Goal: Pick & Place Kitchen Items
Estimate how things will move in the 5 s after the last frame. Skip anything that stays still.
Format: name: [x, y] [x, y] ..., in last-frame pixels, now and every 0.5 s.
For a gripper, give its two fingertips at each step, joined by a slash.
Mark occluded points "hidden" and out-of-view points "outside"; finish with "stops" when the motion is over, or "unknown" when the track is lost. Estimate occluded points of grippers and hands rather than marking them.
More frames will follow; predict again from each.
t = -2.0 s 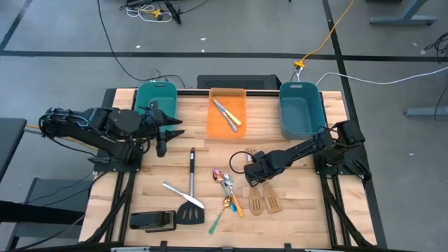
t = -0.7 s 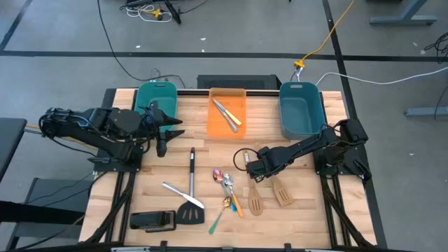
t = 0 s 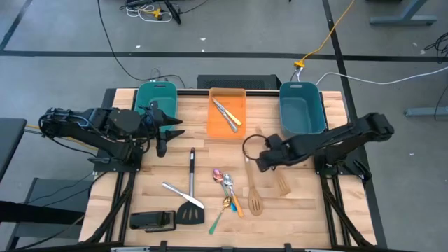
wooden slotted spatula: [272, 162] [277, 145] [284, 131] [291, 117] [298, 104] [303, 98] [307, 93] [304, 97] [300, 102] [298, 105] [298, 105]
robot's right gripper: [268, 157]/[271, 156] [274, 141]/[277, 139] [275, 133]/[278, 132] [283, 117]/[286, 116] [295, 102]/[299, 101] [306, 91]/[311, 91] [305, 91]/[309, 91] [301, 98]/[305, 98] [300, 103]/[305, 102] [296, 102]/[301, 102] [275, 110]/[277, 109]

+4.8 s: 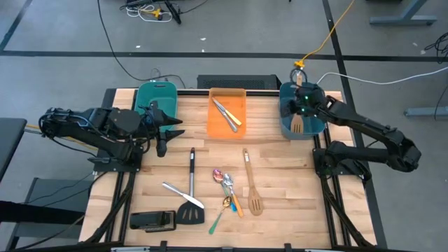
robot's right gripper: [283, 105]/[286, 104] [267, 122]/[268, 121] [253, 147]/[253, 146] [239, 177]/[240, 177] [246, 186]/[247, 185] [246, 186]/[247, 185] [242, 186]/[243, 185] [247, 175]/[248, 175] [247, 175]/[250, 173] [244, 175]/[252, 170] [247, 175]/[255, 171]

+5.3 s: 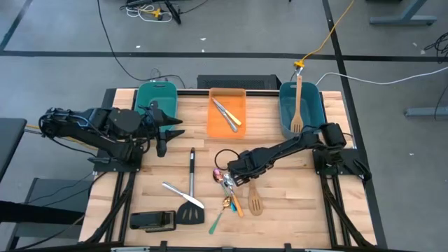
wooden slotted spoon: [252, 183] [252, 183] [253, 184] [254, 186] [252, 185] [250, 179] [254, 168] [263, 151] [271, 135] [275, 123] [276, 114]
robot's right gripper: [247, 177]/[255, 173] [247, 178]/[255, 175] [248, 180]/[255, 177] [251, 180]/[254, 179] [248, 178]/[252, 176] [245, 173]/[248, 171] [247, 160]/[251, 158] [255, 148]/[259, 146] [268, 133]/[273, 131] [273, 116]/[277, 114] [269, 102]/[273, 100]

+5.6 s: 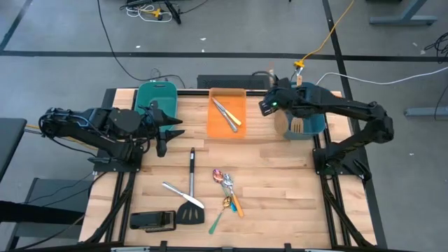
wooden slotted spoon: [277, 103] [293, 94] [299, 89] [300, 91] [296, 95] [293, 99] [290, 103] stops
robot's right gripper: [273, 96]/[277, 95] [290, 91]/[295, 90] [297, 85]/[301, 85] [298, 89]/[302, 89] [297, 90]/[301, 89] [295, 95]/[299, 95] [294, 99]/[302, 98] [280, 97]/[284, 96] [262, 122]/[264, 120] [249, 154]/[250, 152] [242, 187]/[243, 184]

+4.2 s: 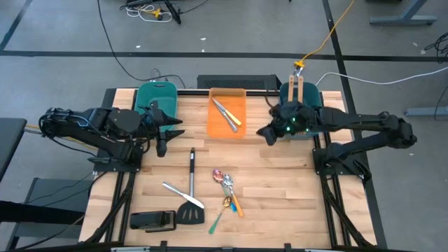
robot's left gripper: [183, 122]/[185, 131] [183, 122]/[185, 131] [183, 122]/[185, 131] [183, 122]/[185, 131] [187, 125]/[189, 133] [204, 168]/[204, 176] [203, 183]/[204, 191] [209, 196]/[210, 204] [211, 205]/[214, 213] [212, 205]/[215, 212] [215, 206]/[219, 213]
robot's right gripper: [256, 134]/[258, 132] [245, 169]/[246, 166] [241, 194]/[242, 191] [240, 194]/[241, 191] [239, 190]/[239, 186] [238, 185]/[239, 181] [239, 181]/[241, 177] stops

